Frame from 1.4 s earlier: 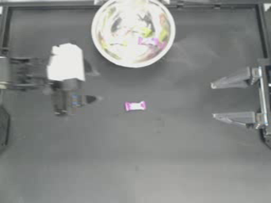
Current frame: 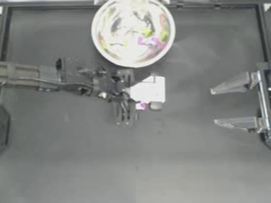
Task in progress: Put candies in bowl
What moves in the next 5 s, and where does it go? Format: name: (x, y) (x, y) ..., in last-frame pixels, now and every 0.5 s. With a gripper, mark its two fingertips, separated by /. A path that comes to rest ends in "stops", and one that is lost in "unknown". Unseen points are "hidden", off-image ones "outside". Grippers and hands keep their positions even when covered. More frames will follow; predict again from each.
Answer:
pink and white wrapped candy: (135, 106) (135, 106) (135, 106) (135, 104) (135, 87) (136, 62) (137, 37) (137, 25) (135, 30) (134, 36) (134, 36)
left gripper: (136, 93)/(136, 116) (137, 97)/(137, 114) (136, 102)/(136, 110) (136, 100)/(136, 107) (137, 83)/(137, 90) (137, 58)/(138, 65) (137, 33)/(139, 40) (136, 20)/(139, 31) (133, 23)/(139, 44) (129, 28)/(137, 58) (117, 62)/(122, 87)

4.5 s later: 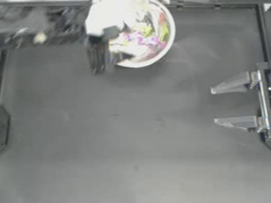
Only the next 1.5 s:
left gripper: (130, 27)/(138, 56) (118, 61)/(122, 86) (106, 88)/(107, 114) (93, 89)/(94, 113)

